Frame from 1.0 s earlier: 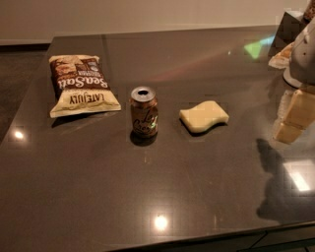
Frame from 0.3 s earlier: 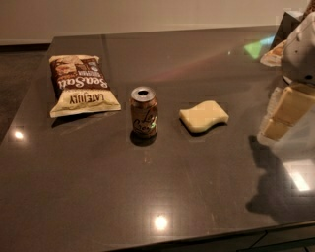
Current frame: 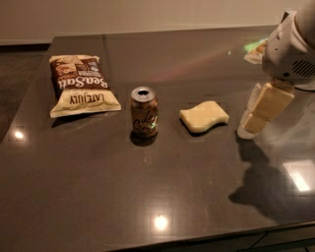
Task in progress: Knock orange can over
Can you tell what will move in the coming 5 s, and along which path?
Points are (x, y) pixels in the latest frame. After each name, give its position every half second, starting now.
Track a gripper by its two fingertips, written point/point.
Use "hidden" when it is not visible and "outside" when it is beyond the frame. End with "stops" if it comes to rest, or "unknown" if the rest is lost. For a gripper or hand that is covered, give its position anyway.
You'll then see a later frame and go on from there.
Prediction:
orange La Croix can: (144, 112) (144, 112) (144, 112) (144, 112) (144, 112) (144, 112) (146, 105) (151, 101) (157, 104) (153, 113) (147, 119)
robot gripper: (243, 136)/(246, 58) (207, 126)/(214, 56) (174, 125)/(186, 60) (149, 128)/(163, 67) (138, 130)/(151, 75) (135, 117)/(140, 89) (138, 111)/(141, 84) (143, 107)/(144, 80) (150, 113)/(147, 85) (148, 123)/(144, 92) (146, 133)/(142, 93)

